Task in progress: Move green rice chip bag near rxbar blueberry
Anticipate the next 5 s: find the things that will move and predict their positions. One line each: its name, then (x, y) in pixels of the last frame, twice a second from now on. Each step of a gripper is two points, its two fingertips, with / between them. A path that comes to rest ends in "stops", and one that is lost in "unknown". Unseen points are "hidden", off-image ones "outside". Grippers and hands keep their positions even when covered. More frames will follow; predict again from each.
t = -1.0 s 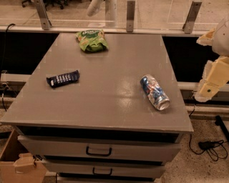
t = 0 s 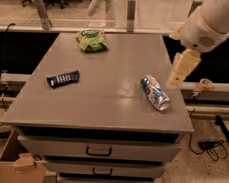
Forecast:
green rice chip bag: (92, 41) (92, 41) (92, 41) (92, 41) (92, 41) (92, 41) (92, 40) (92, 39) (92, 38) (98, 29) (99, 24)
robot gripper with yellow fingers: (170, 86)/(170, 36) (155, 78)/(159, 31) (140, 71)/(148, 26) (120, 57)/(134, 26) (102, 49)/(117, 25) (90, 46)/(108, 26) (87, 46)/(102, 30) (87, 48)/(97, 35) (89, 47)/(93, 41) (96, 37)/(99, 32) (97, 32)/(99, 27)

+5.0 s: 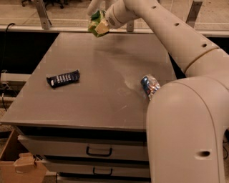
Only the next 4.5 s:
green rice chip bag: (99, 24) (100, 32) (100, 42) (99, 48) (98, 53) (97, 53) (97, 54) (91, 58) (90, 56) (90, 56)
robot gripper with yellow fingers: (97, 32)/(99, 27) (99, 39)/(101, 34) (102, 48)/(104, 43) (104, 57)/(105, 50) (107, 63)/(107, 55) (107, 64)/(107, 56) (106, 66)/(106, 58) (101, 70)/(99, 58) (105, 72)/(98, 48) (119, 66)/(117, 36)

